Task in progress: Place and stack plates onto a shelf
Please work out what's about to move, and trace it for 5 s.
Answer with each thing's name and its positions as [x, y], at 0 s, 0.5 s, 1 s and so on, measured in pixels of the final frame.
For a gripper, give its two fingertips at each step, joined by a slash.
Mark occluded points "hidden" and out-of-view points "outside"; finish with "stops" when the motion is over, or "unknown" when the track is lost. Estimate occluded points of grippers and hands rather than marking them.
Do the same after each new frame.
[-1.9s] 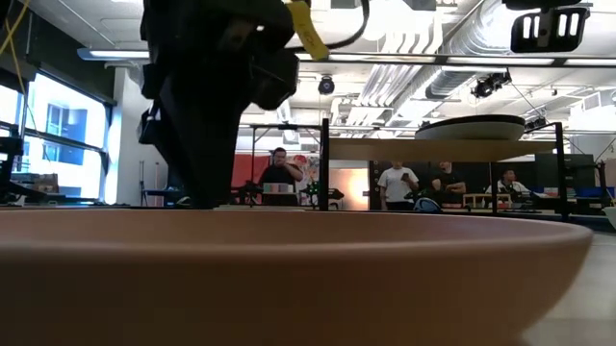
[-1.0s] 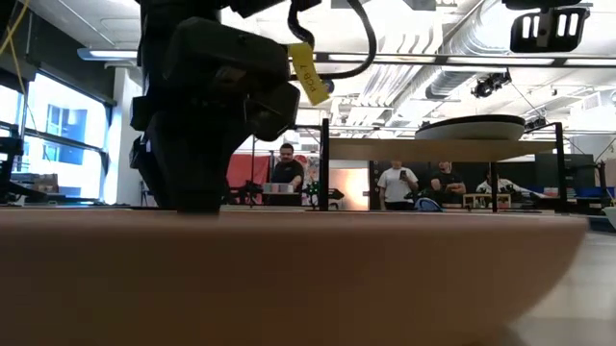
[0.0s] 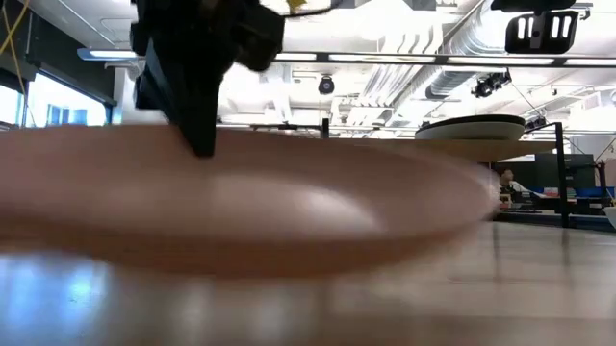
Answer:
pink plate: [231, 200] [210, 100] [255, 77] [279, 81] [307, 74] [309, 83] [318, 78] [321, 77] [324, 75] [328, 72] [337, 79]
robot's left gripper: [207, 155]/[207, 155] [202, 98]/[202, 98] [231, 80]/[231, 80] [247, 82]/[247, 82] [268, 72]/[268, 72] [267, 77]/[267, 77] [275, 73]/[275, 73] [277, 72]/[278, 72] [279, 71]/[281, 70] [281, 70]/[283, 68] [289, 78]/[291, 76]
robot's right gripper: outside/[499, 3] outside/[448, 14] outside outside [375, 9]/[382, 27] [361, 42]/[371, 54] [361, 61]/[373, 70] [367, 67]/[368, 67] [370, 69]/[370, 69] [375, 71]/[375, 71] [383, 77]/[383, 77]

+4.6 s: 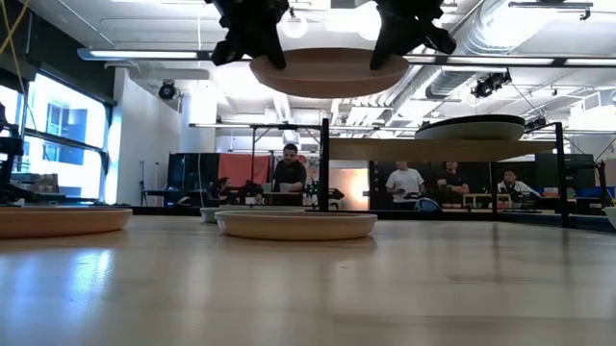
pink plate: [329, 72] [339, 81] [349, 90] [368, 89] [394, 90] [422, 81] [455, 76] [468, 89] [466, 107] [467, 114] [469, 117]
robot's left gripper: [282, 72]/[283, 70] [290, 77]/[292, 75] [296, 75]/[302, 68] [295, 77]/[302, 69] [294, 84]/[299, 78] [290, 89]/[294, 84] [283, 95]/[286, 92] [276, 100]/[279, 97] stops
robot's right gripper: [375, 72]/[375, 72] [384, 77]/[384, 77] [390, 80]/[390, 80] [409, 79]/[409, 80] [429, 85]/[429, 85] [465, 74]/[465, 74] [500, 69]/[500, 69] [514, 88]/[514, 88] [513, 103]/[513, 103] [511, 109]/[511, 109] [509, 103]/[519, 106]

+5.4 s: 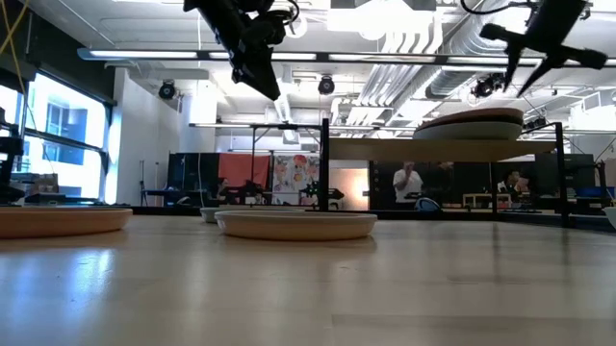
pale green plate: [612, 218] [612, 218] [612, 218] [612, 218] [612, 218] [612, 218] [612, 218] [613, 218] [609, 221] [600, 194] [573, 162]
robot's left gripper: [276, 99]/[279, 97] [258, 109]/[261, 105] [240, 112]/[245, 107] [217, 92]/[224, 85] [225, 48]/[231, 33] [235, 10]/outside [234, 7]/outside [235, 8]/outside [238, 10]/outside stops
robot's right gripper: [502, 93]/[511, 96] [442, 76]/[448, 82] [453, 44]/[456, 55] [529, 33]/[526, 48] outside outside outside outside outside outside [607, 133]/[607, 133]

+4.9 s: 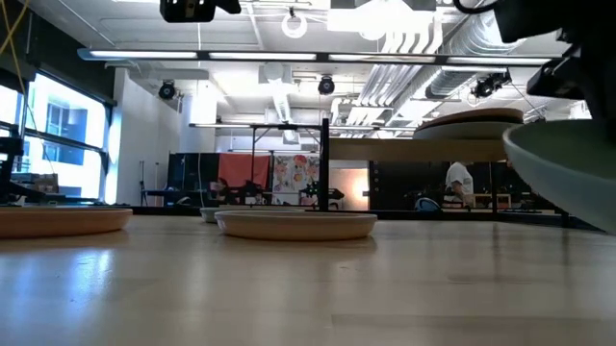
pale green plate: [583, 175] [531, 110] [446, 47] [446, 71] [458, 79] [466, 106] [465, 115] stops
robot's left gripper: [238, 11]/outside [254, 27]/[260, 12] [273, 59]/[279, 53] [283, 82]/[288, 80] [279, 93]/[284, 92] [280, 97]/[283, 95] [277, 99]/[280, 97] [277, 99]/[281, 97] [279, 98]/[283, 95] [260, 108]/[264, 105] [256, 107]/[261, 102]
robot's right gripper: outside [545, 98]/[545, 98] [485, 68]/[485, 68] [493, 73]/[493, 73] [505, 78]/[505, 78] [514, 100]/[514, 100] [511, 109]/[511, 109] [504, 105]/[514, 108] [510, 98]/[520, 101] [469, 73]/[476, 79] [416, 25]/[419, 36]

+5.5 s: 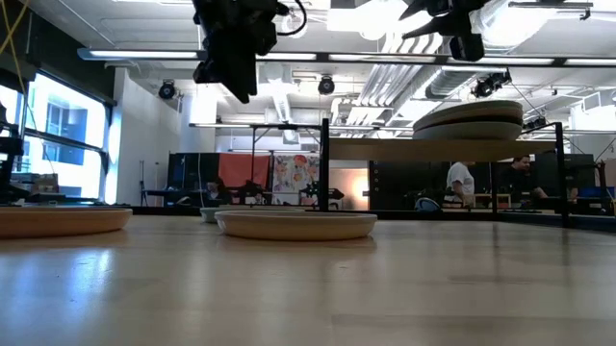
beige plate: [295, 225] [295, 225] [295, 225] [295, 225] [295, 225] [301, 223] [305, 175] [293, 107] [284, 67] [282, 71] [281, 75]
robot's left gripper: [247, 103]/[253, 97] [240, 101]/[247, 96] [217, 154]/[227, 150] [229, 206]/[240, 203] [225, 231]/[237, 230] [240, 225]/[240, 225] [257, 174]/[257, 174] [252, 100]/[252, 100] [247, 79]/[247, 79] [237, 83]/[237, 83] [241, 80]/[241, 80]
robot's right gripper: [398, 23]/[402, 35] outside/[410, 3] outside outside outside outside outside outside outside [345, 18]/[353, 25] [320, 42]/[329, 48]

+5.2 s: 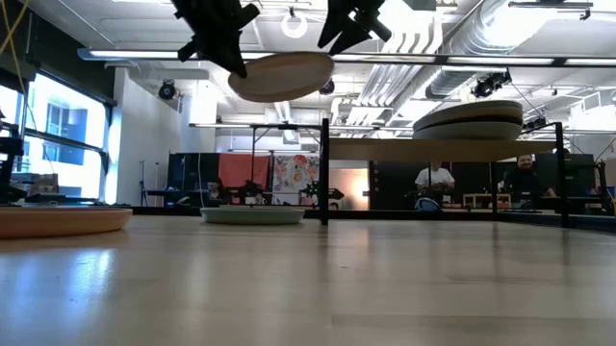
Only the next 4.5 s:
beige plate: [281, 77] [291, 67] [303, 73] [315, 78] [328, 85] [344, 95] [360, 106] [373, 116] [372, 124] [372, 128]
robot's left gripper: [245, 77]/[245, 77] [254, 71]/[254, 71] [260, 68]/[261, 67] [263, 69]/[267, 64] [266, 64]/[272, 56] [269, 59]/[276, 51] stops
robot's right gripper: [320, 48]/[329, 54] [325, 54]/[331, 58] [335, 63]/[335, 63] [338, 65]/[338, 65] [365, 69]/[365, 69] [395, 82]/[395, 82] [403, 97]/[403, 97] [402, 106]/[402, 106] [401, 118]/[401, 118] [399, 129]/[399, 129]

